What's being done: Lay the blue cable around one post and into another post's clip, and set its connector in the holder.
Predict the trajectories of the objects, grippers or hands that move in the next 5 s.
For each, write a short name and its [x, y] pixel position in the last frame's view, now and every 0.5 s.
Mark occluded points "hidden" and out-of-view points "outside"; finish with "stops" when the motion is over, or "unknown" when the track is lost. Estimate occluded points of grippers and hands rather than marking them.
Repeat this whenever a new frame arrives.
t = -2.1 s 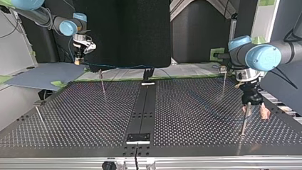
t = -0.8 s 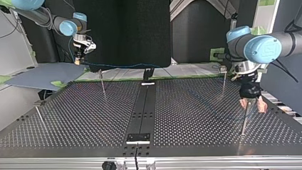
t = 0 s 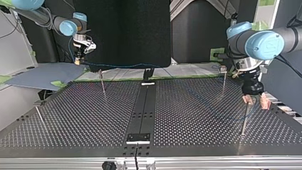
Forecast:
robot's left gripper: [255, 100] [254, 96] [259, 91] [269, 97] [262, 104] [268, 111] [269, 117] [257, 106] [251, 102] [250, 101] [253, 93]

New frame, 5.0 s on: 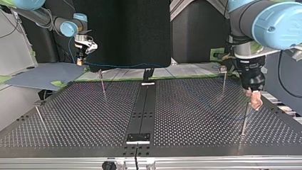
robot's left gripper: [253, 93] [254, 93] [255, 93] [254, 93] [254, 93] [239, 89] [209, 78] [195, 77] [174, 71] [150, 67] [126, 66]

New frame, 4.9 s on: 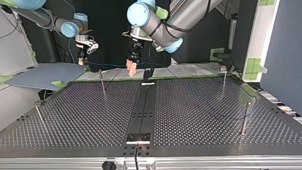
robot's left gripper: [131, 66] [113, 57] [98, 41] [94, 41] [112, 50] [123, 53] [128, 46] [131, 40] [125, 46] [123, 54] [122, 57]

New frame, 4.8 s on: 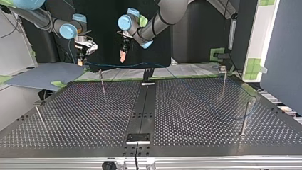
thin blue cable: [180, 81] [181, 81] [181, 81] [181, 81] [181, 81] [180, 82] [178, 82] [176, 82] [173, 83] [171, 84] [170, 85]
robot's left gripper: [123, 55] [121, 62] [122, 63] [123, 68] [124, 69] [121, 69] [118, 70] stops
robot's right gripper: [82, 62] [82, 62] [83, 62] [84, 62] [83, 62] [82, 63] [75, 64] [70, 64] [65, 63] [60, 61] [57, 61]

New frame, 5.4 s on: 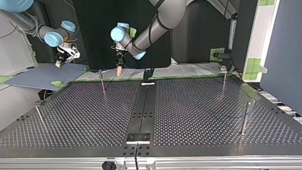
robot's left gripper: [119, 70] [121, 76] [124, 78] [124, 83] [126, 80] [122, 77] [122, 73] [125, 68] [119, 64] [118, 64] [120, 68]
robot's right gripper: [61, 63] [62, 69] [59, 73] [53, 76] [54, 76] [54, 76] [55, 76] [56, 76] [57, 77] [58, 77] [60, 76]

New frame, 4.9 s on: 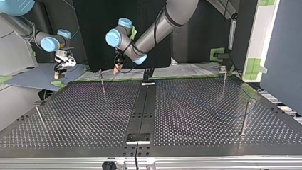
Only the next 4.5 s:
robot's left gripper: [119, 67] [121, 71] [119, 74] [118, 72] [115, 68] [114, 67] [114, 67] [114, 67] [116, 67] [119, 70]

